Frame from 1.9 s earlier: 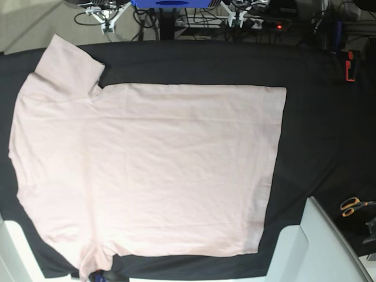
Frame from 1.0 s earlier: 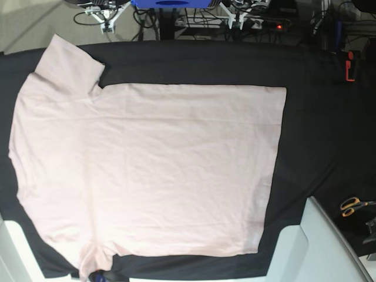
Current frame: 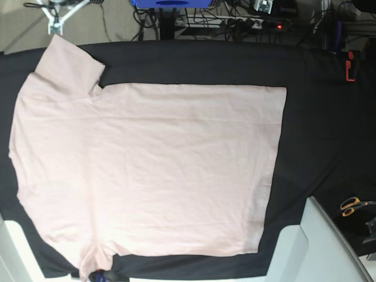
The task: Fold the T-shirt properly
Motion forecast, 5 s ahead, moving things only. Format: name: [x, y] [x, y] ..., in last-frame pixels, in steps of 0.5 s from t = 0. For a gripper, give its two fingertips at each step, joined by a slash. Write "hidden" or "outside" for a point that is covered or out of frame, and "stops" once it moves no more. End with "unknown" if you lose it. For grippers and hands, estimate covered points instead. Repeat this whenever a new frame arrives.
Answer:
robot's left gripper: [255, 2]/[255, 2] [287, 69]/[287, 69] [328, 86]/[324, 86] [338, 72]/[338, 72] [339, 76]/[338, 76] [335, 75]/[333, 75] [319, 81]/[310, 85] [300, 86]/[285, 90] [282, 101]/[266, 106] [271, 97]/[270, 98] [271, 101]/[270, 102]
robot's right gripper: [70, 6]/[70, 6] [36, 72]/[33, 72] [32, 69]/[18, 61] [40, 72]/[29, 60] [57, 73]/[48, 65] [62, 61]/[62, 60] [62, 60]/[62, 60] [62, 60]/[61, 60] [62, 60]/[61, 60] [63, 61]/[63, 61] [53, 81]/[52, 81]

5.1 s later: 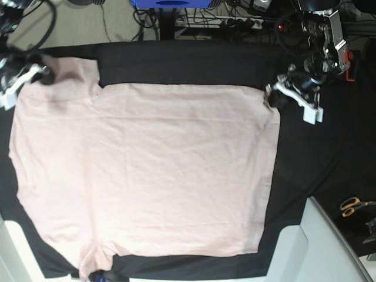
pale pink T-shirt: [139, 165] [138, 176] [139, 183] [139, 187] [139, 191] [140, 194] [140, 196] stops
robot's left gripper: [273, 106]/[272, 106] [274, 139]/[273, 139] [264, 152]/[264, 152] [266, 159]/[266, 159] [263, 165]/[263, 165] [258, 175]/[258, 175] [260, 180]/[260, 180] [268, 184]/[267, 185] [284, 183]/[261, 196] [287, 130]/[264, 137] [281, 125]/[272, 128]
robot's right gripper: [49, 86]/[48, 86] [34, 119]/[33, 119] [38, 146]/[37, 146] [49, 171]/[48, 171] [50, 185]/[50, 185] [46, 192]/[46, 192] [44, 197]/[44, 196] [38, 201]/[38, 200] [26, 207]/[17, 190] outside/[3, 104] [8, 149]/[15, 129]

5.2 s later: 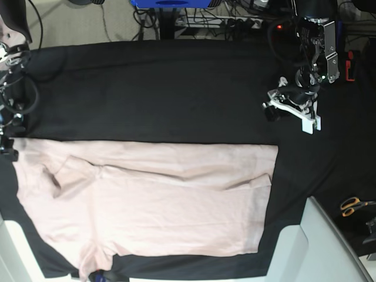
pale pink T-shirt: [140, 198] [140, 198] [140, 198] [140, 198] [140, 198] [140, 198] [140, 198] [139, 198] [140, 195] [141, 182] [143, 150]
robot's left gripper: [281, 116]/[269, 120] [282, 117]/[268, 122] [278, 135]/[261, 152] [277, 137]/[264, 151] [304, 145]/[292, 160] [285, 148]/[271, 162] [272, 153]/[259, 168] [270, 157]/[257, 172] [262, 157]/[261, 158] [274, 135]/[273, 136] [279, 96]/[278, 96]
robot's right gripper: [12, 158]/[19, 136] [17, 155]/[18, 151] [19, 151]/[19, 151] [20, 149]/[20, 149] [17, 150]/[17, 149] [17, 149]/[17, 149] [18, 146]/[18, 146] [18, 146]/[18, 145] [18, 146]/[18, 145] [9, 135]/[9, 134] [5, 100]/[5, 99]

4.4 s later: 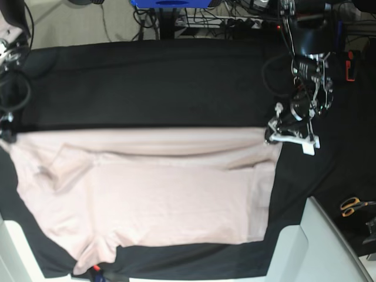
pale pink T-shirt: [141, 188] [142, 156] [145, 133] [148, 123] [150, 122] stops
robot's left gripper: [272, 140]/[271, 140] [279, 105]/[278, 106] [279, 72]/[278, 73] [286, 65]/[285, 65] [288, 63]/[287, 64] [304, 55]/[282, 66] [353, 67]/[329, 85] [319, 137]/[289, 146] [321, 134]/[292, 142] [321, 130]/[291, 138] [320, 129]/[291, 137]
robot's right gripper: [8, 143]/[8, 142] [8, 105]/[8, 104] [8, 80]/[7, 80] [12, 77]/[12, 76] [16, 73]/[16, 72] [16, 79]/[13, 62] outside [8, 174]/outside [34, 189]/[19, 180] [48, 184]/[31, 177] [44, 173]/[27, 166]

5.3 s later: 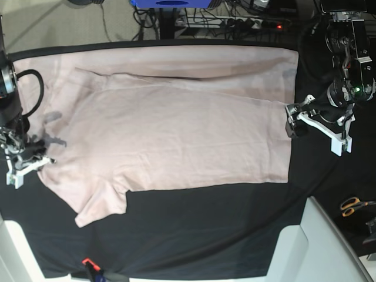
robot's left gripper: [320, 126]/[290, 134] [320, 127]/[290, 135] [320, 128]/[290, 136] [319, 128]/[289, 135] [319, 128]/[289, 136] [319, 128]/[290, 136] [320, 128]/[290, 136] [319, 132]/[291, 143] [306, 170]/[278, 183] [304, 169]/[275, 179] [286, 174]/[263, 180]
robot's right gripper: [40, 170]/[38, 169] [41, 166]/[41, 166] [42, 165]/[42, 164] [43, 154]/[42, 154] [41, 168]/[24, 160] [36, 174]/[21, 164] [50, 168]/[35, 160] [44, 163]/[43, 162] [43, 170]/[42, 170] [42, 170]/[41, 170] [36, 166]/[35, 165]

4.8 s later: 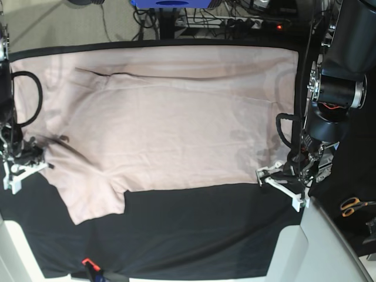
pale pink T-shirt: [152, 121] [151, 121] [151, 121] [149, 121] [148, 120] [145, 113] [144, 105] [144, 101] stops
robot's left gripper: [290, 174]/[261, 183] [277, 175]/[274, 176] [282, 178]/[281, 178] [287, 182]/[286, 182] [277, 174]/[276, 175] [284, 150]/[283, 150] [283, 122]/[283, 122] [277, 111]/[276, 111] stops
robot's right gripper: [40, 170]/[39, 170] [35, 164]/[35, 164] [41, 182]/[40, 182] [35, 186]/[34, 185] [35, 189]/[35, 188] [31, 177]/[31, 176] [33, 157]/[32, 157] [34, 154]/[28, 151] [57, 201]/[40, 200] [73, 182]/[56, 183] [67, 181]/[67, 181]

